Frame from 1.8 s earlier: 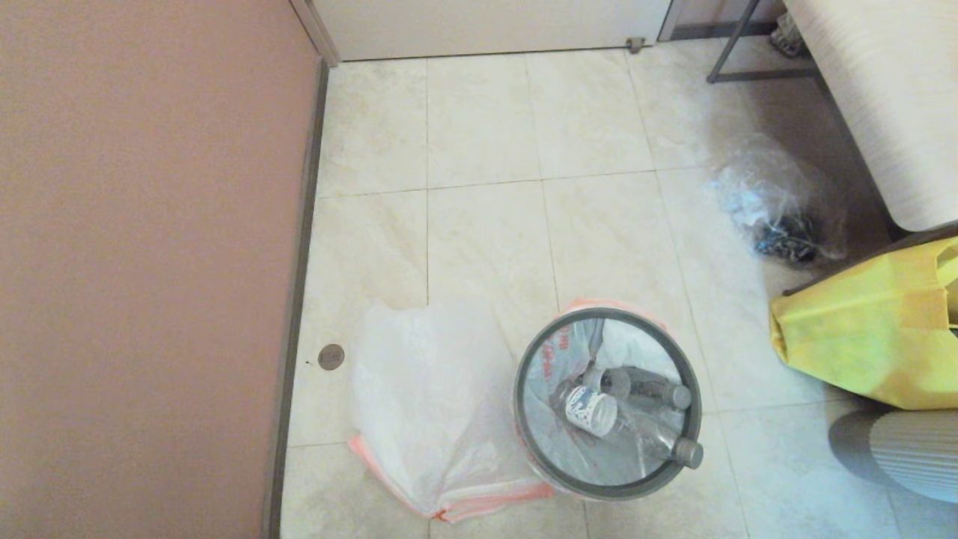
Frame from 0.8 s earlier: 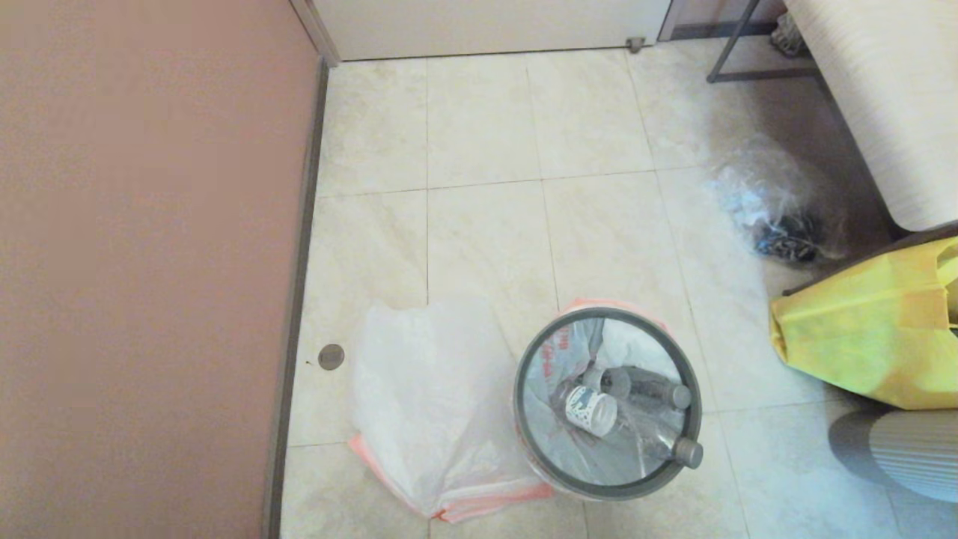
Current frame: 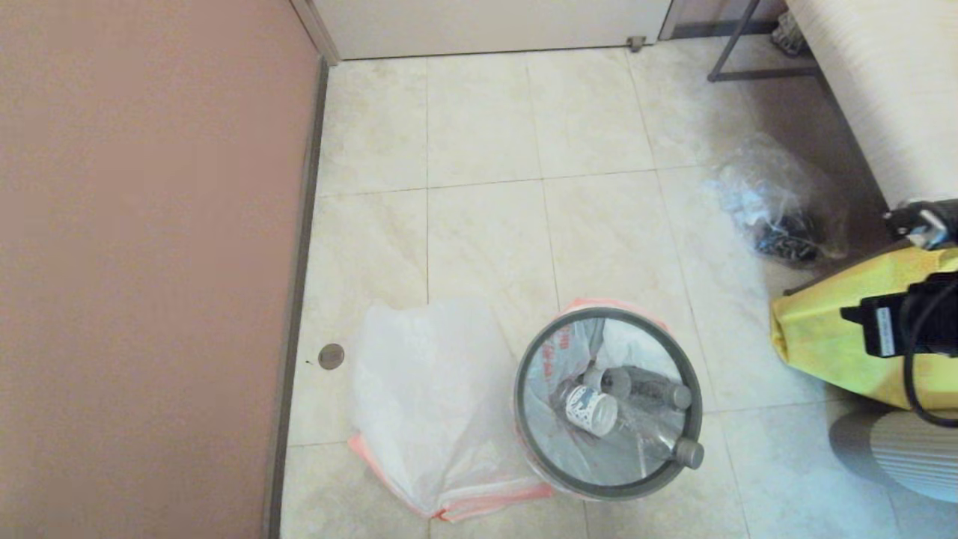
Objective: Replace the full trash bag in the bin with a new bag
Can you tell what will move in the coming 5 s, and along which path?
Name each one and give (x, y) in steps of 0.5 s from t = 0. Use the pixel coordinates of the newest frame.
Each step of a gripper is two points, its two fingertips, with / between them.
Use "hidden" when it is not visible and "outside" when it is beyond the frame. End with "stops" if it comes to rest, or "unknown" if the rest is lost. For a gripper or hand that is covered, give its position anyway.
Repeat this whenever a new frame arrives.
gray bin ring: (608, 404) (608, 404) (608, 404) (608, 404) (607, 401) (601, 377) (605, 389) (615, 412) (648, 434) (708, 461) (769, 487)
full white trash bag: (606, 401) (606, 401) (606, 401) (606, 401) (605, 398) (596, 376) stops
black trash bin: (605, 403) (605, 403) (605, 403) (605, 403) (604, 400) (596, 379) stops
robot's right gripper: (842, 310)/(843, 310) (719, 328)/(720, 327) (687, 330)/(713, 321) (662, 339)/(713, 319) (658, 351)/(700, 334) (680, 337)/(682, 337) (690, 348)/(692, 347) (702, 372)/(703, 371) (771, 389)/(773, 388) (934, 471)/(937, 471) outside

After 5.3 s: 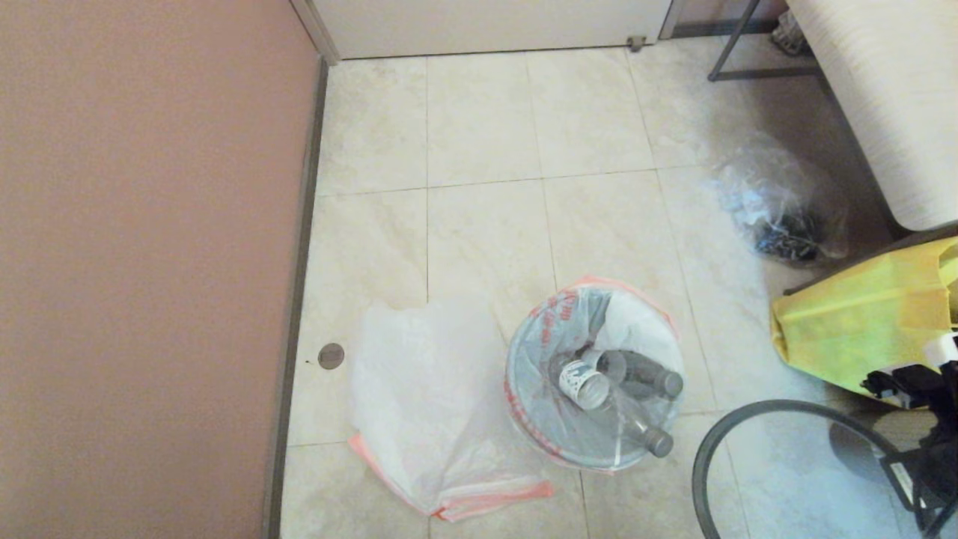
gray bin ring: (801, 502) (748, 477) (736, 472) (731, 467) (716, 455) (702, 443) stops
robot's right gripper: (910, 475)/(912, 475) (805, 432)/(807, 431) (804, 450)/(806, 450) (792, 455)/(815, 450) (777, 433)/(809, 429) (749, 363)/(753, 364) (698, 347)/(729, 344) (676, 355)/(718, 350) (664, 355)/(708, 349) (665, 351)/(715, 344) (663, 350)/(718, 340)

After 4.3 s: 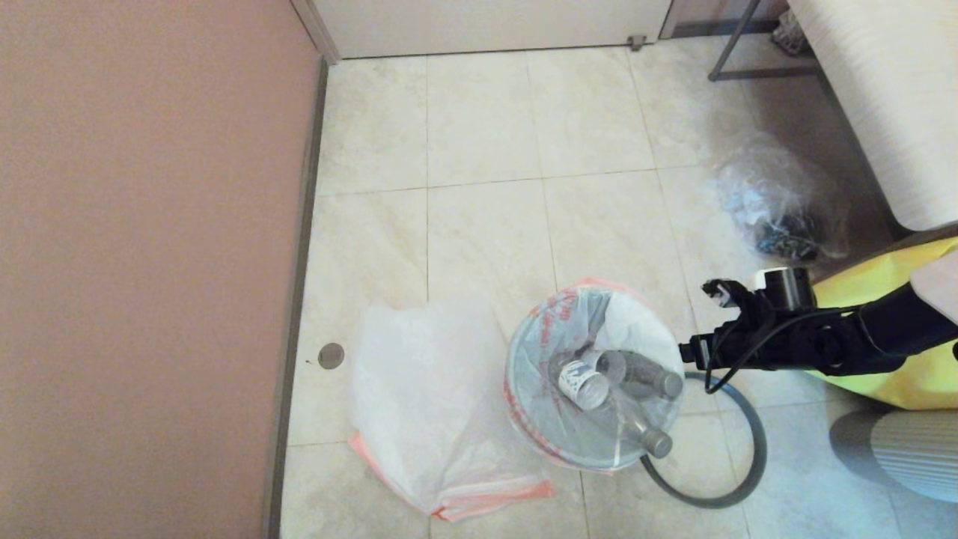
robot's right gripper: (661, 352)/(706, 346) (667, 348)/(721, 338) (660, 351)/(704, 342) (678, 352)/(679, 351) (685, 353)/(686, 353) (699, 348)/(700, 349) (701, 348)/(702, 348) (715, 391)/(716, 391) (681, 398)/(683, 397) (623, 399)/(624, 399) (595, 380)/(596, 380)

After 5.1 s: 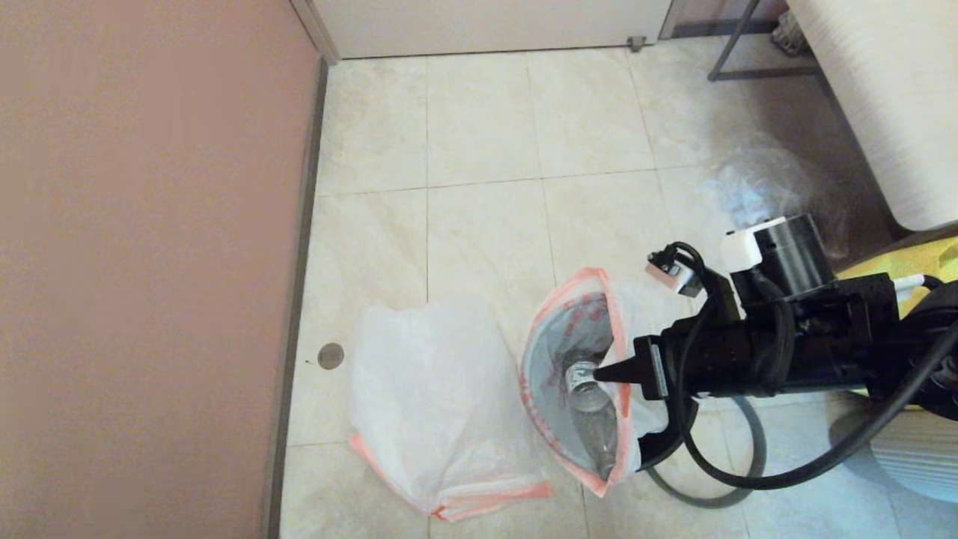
full white trash bag: (611, 374) (605, 369) (608, 356) (628, 335) (672, 290) (730, 184) (785, 139) (767, 181) (738, 235) (736, 262) (735, 265)
robot's right gripper: (597, 373)/(598, 373) (604, 349)/(605, 349) (615, 333)/(616, 333) (651, 303)/(652, 303) (761, 172)/(760, 173) outside outside outside (785, 168)/(786, 169) (747, 264)/(751, 267) (767, 254)/(799, 276)

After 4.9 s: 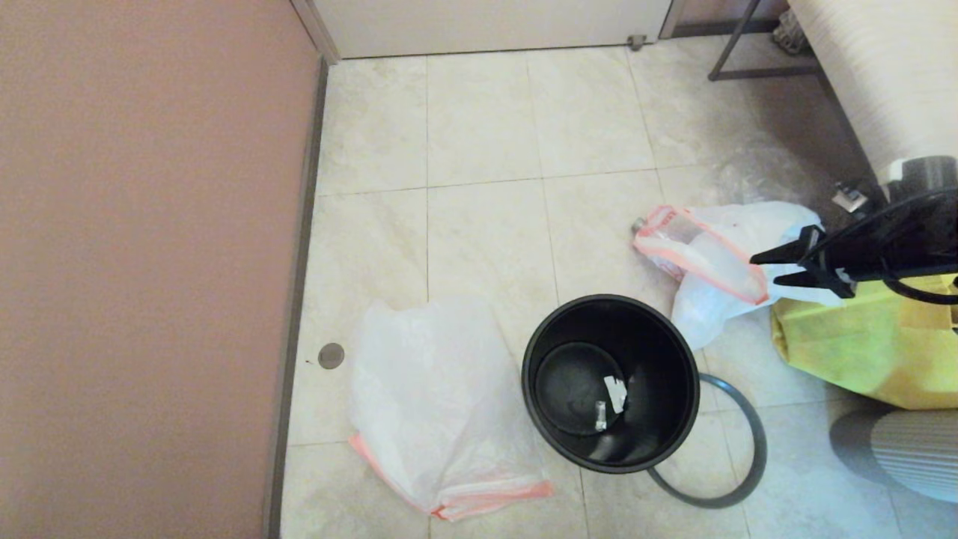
robot's left gripper: outside outside outside outside outside outside outside outside outside (115, 507)/(117, 508) (298, 488)/(299, 489)
robot's right gripper: (754, 260)/(777, 278) (827, 277)/(862, 297) outside outside outside outside outside stops

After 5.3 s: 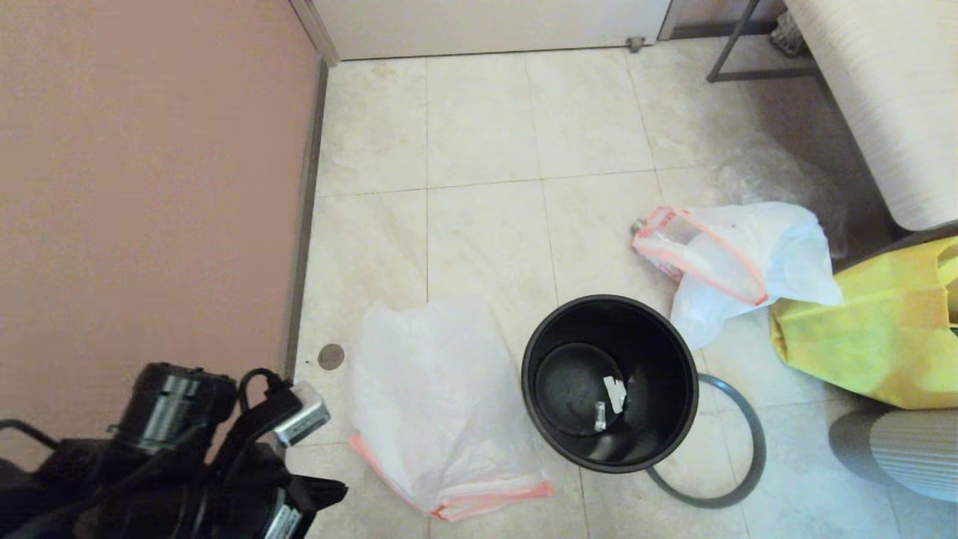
empty white trash bag: (442, 409) (442, 409) (442, 409) (442, 409) (446, 404) (454, 396) (475, 360) (477, 352) (474, 357) (471, 361) (469, 365)
robot's left gripper: (344, 490)/(344, 491) (371, 484)/(372, 484) (380, 475)/(381, 475) (382, 469)/(383, 470) (393, 436)/(393, 436) (414, 403)/(415, 403) (440, 343)/(441, 343) (432, 369)/(433, 369) (426, 385)/(427, 385) (436, 348)/(437, 347) (403, 413)/(404, 413)

